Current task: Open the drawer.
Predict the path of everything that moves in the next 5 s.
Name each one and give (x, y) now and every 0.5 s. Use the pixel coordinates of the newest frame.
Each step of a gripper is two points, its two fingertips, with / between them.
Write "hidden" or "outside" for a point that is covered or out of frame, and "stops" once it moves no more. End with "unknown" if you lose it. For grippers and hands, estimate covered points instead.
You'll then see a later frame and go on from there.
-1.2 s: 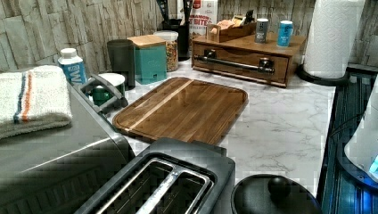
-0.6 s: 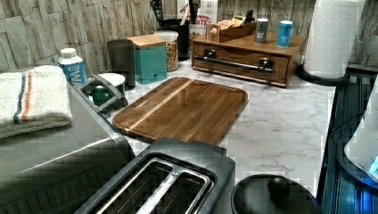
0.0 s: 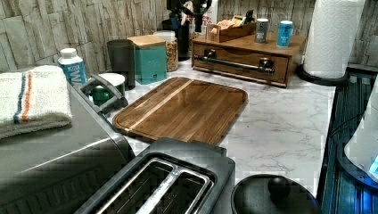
wooden drawer with black handle: (246, 57) (246, 57) (246, 57) (246, 57) (246, 57) (246, 57) (246, 57) (246, 57) (244, 59) (240, 63) (234, 68)
robot gripper: (177, 34)/(198, 32) (203, 41)/(220, 36) (210, 44)/(226, 38) (217, 47)/(232, 40) (221, 53)/(235, 45) (220, 64)/(234, 55) (219, 74)/(233, 63) (218, 80)/(230, 71) (218, 86)/(224, 79) (209, 90)/(215, 84) (200, 98)/(206, 91)

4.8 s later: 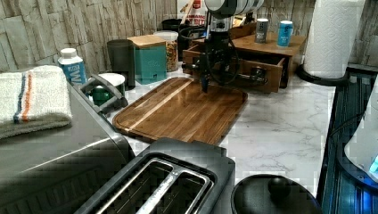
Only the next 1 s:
wooden drawer with black handle: (238, 65) (229, 73) (227, 74)
robot gripper: (204, 93)/(210, 87) (194, 106)/(199, 98) (191, 106)/(197, 99)

